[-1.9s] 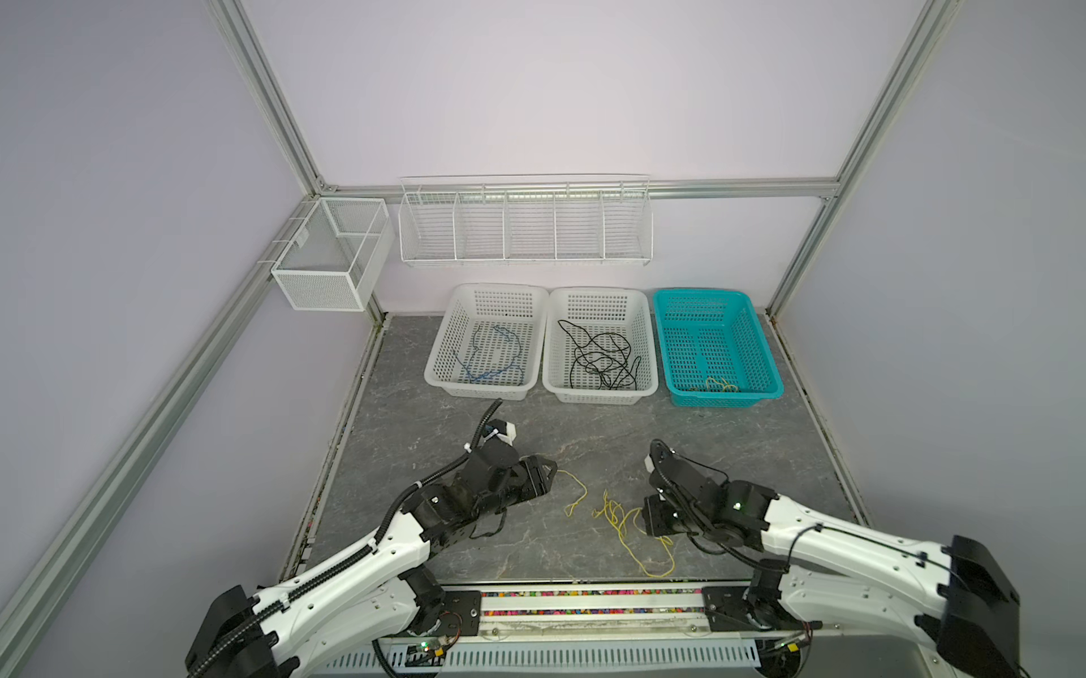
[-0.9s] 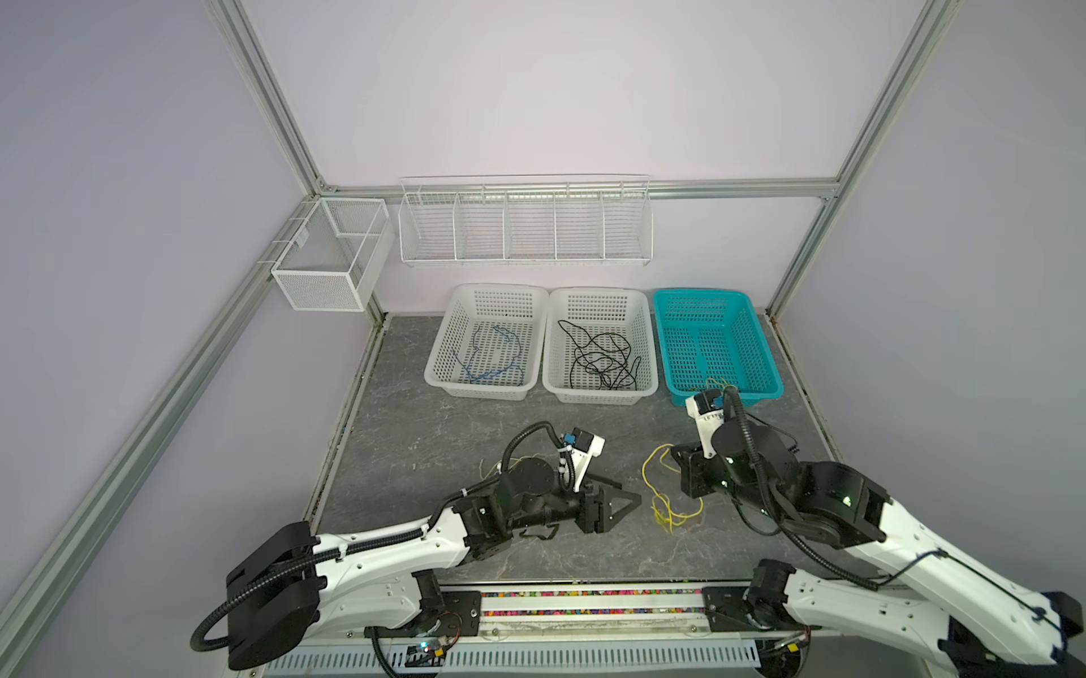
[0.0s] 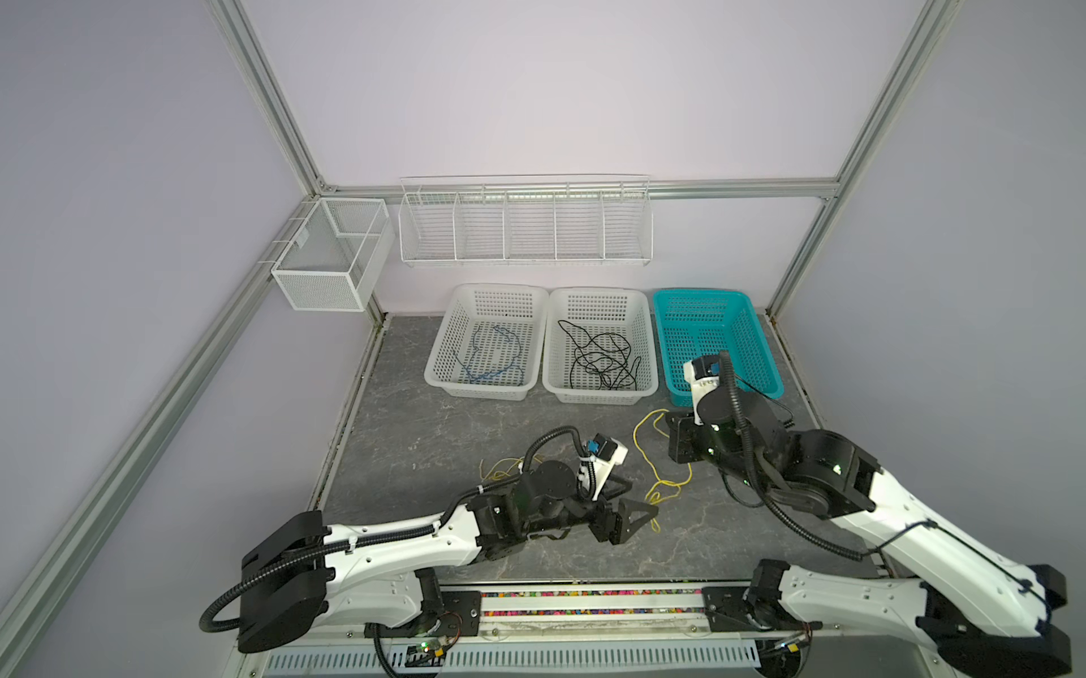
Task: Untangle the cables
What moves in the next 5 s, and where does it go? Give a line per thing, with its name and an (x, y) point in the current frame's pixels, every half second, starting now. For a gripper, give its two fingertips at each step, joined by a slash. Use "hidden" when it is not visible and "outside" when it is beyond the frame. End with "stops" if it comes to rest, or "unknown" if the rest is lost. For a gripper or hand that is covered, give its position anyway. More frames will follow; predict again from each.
yellow cable: (662, 456) (646, 454) (641, 453) (663, 434) (704, 394) (711, 370) (712, 364) (719, 375) stops
yellow cable: (658, 502) (641, 490) (639, 497) (620, 505) (580, 498) (570, 487) (591, 450) (636, 376) (692, 330) (697, 356) (709, 379)
robot's left gripper: (632, 486)/(655, 512) (633, 483)/(651, 504) (636, 488)/(645, 498) (619, 489)/(620, 491) (564, 486)/(566, 487) (562, 479)/(564, 480) (574, 452)/(576, 453) (631, 343)/(633, 343) (692, 321)/(694, 322) (692, 336)/(700, 337) (672, 319)/(701, 326)
robot's right gripper: (667, 415)/(670, 415) (647, 421)/(649, 421) (639, 420)/(641, 419) (694, 392)/(697, 392) (757, 388)/(759, 389) (750, 344)/(752, 345) (742, 325)/(766, 339) (761, 357)/(800, 384) (808, 411)/(851, 439) (812, 429)/(854, 454) (760, 422)/(800, 441)

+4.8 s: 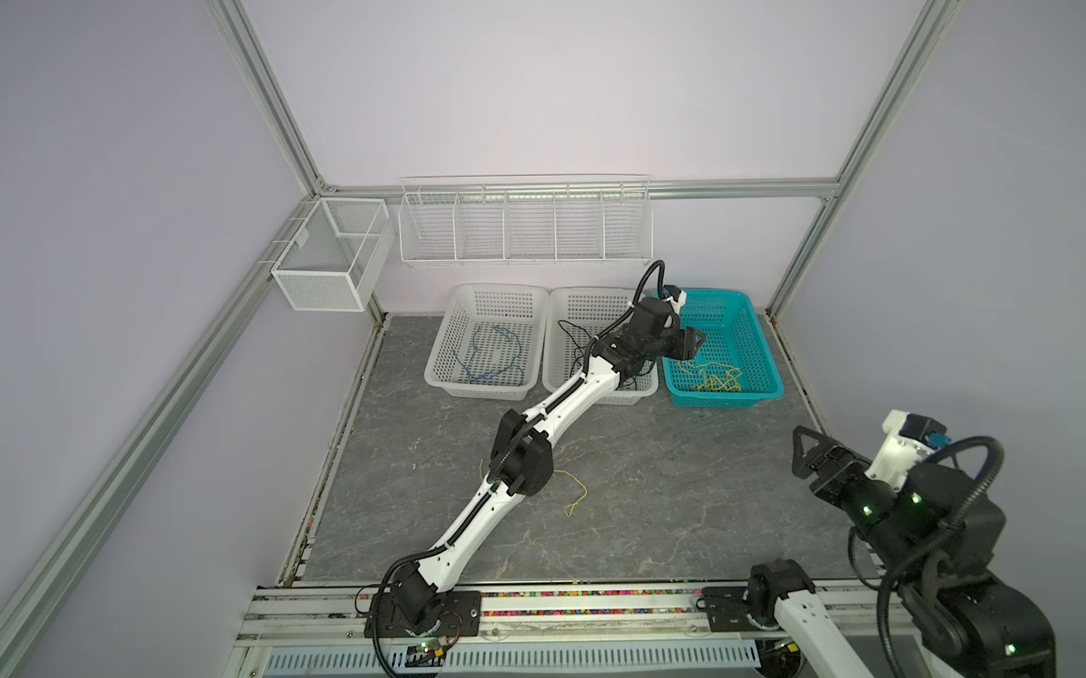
yellow cable: (558, 481) (558, 481) (558, 481) (559, 478) (562, 463) (643, 434) (730, 353) (739, 335) (724, 346) (720, 354) (721, 356)
yellow cable: (512, 473) (514, 472) (516, 472) (518, 467) (523, 447) (557, 434) stops
robot's left gripper: (688, 333)/(711, 337) (582, 319)/(617, 324) (498, 416)/(534, 414) (470, 465)/(506, 457) (476, 488)/(510, 478) (494, 483)/(525, 472) (517, 462)/(544, 452) (533, 453)/(556, 444) (539, 457)/(554, 452) stops
robot's right gripper: (797, 427)/(838, 450) (674, 451)/(709, 457) (592, 479)/(623, 475) (569, 489)/(589, 487) (586, 480)/(588, 480) (650, 439)/(652, 438) (742, 396)/(744, 396) (751, 362)/(752, 363) (726, 353)/(752, 368) (607, 402)/(630, 405) (569, 429)/(587, 431)

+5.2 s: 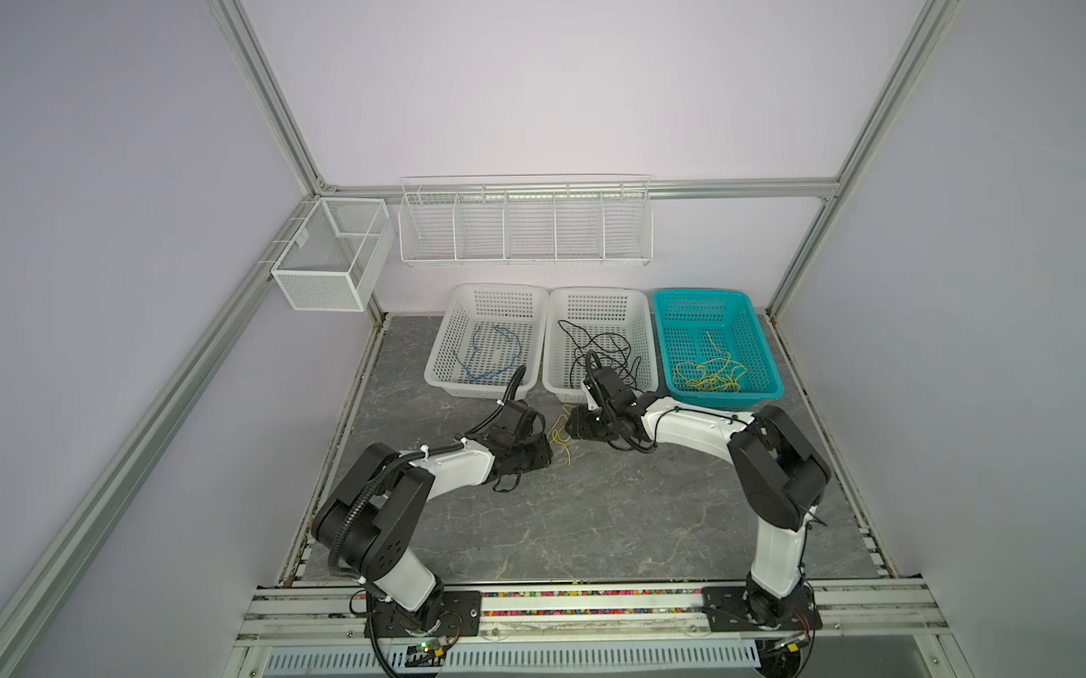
yellow cable: (560, 436) (560, 439) (571, 434) (602, 426) (657, 416) (708, 395) (726, 373) (723, 363) (717, 366) (712, 373) (711, 375)
robot's left gripper: (543, 457)/(552, 455) (542, 457)/(552, 454) (531, 438)/(551, 434) (516, 432)/(547, 428) (499, 413)/(542, 412) (453, 407)/(503, 405) (427, 410)/(480, 405) stops
robot's right gripper: (565, 428)/(582, 430) (561, 425)/(564, 425) (578, 417)/(580, 417) (612, 412)/(614, 411) (670, 411)/(672, 411) (739, 385)/(741, 385) (753, 366)/(755, 367) (750, 347)/(752, 348) (735, 346)/(739, 348) (724, 320)/(754, 339) (727, 315)/(763, 334)

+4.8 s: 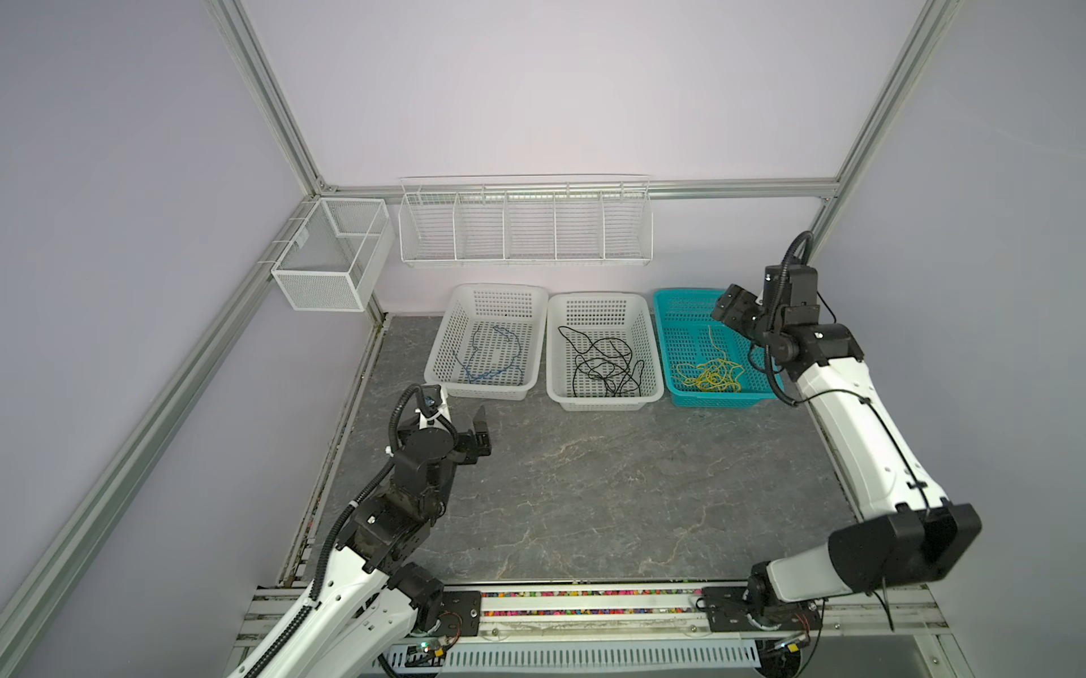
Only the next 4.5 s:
robot's left gripper: (429, 412)/(482, 409) (430, 414)/(482, 411) (431, 415)/(483, 413) (431, 419)/(482, 416) (430, 420)/(482, 416) (410, 426)/(459, 415) (381, 432)/(426, 414) (404, 411)/(447, 402) stops
robot's right gripper: (720, 300)/(755, 320) (737, 334)/(776, 350) (738, 389)/(781, 399) (721, 398)/(761, 404) stops

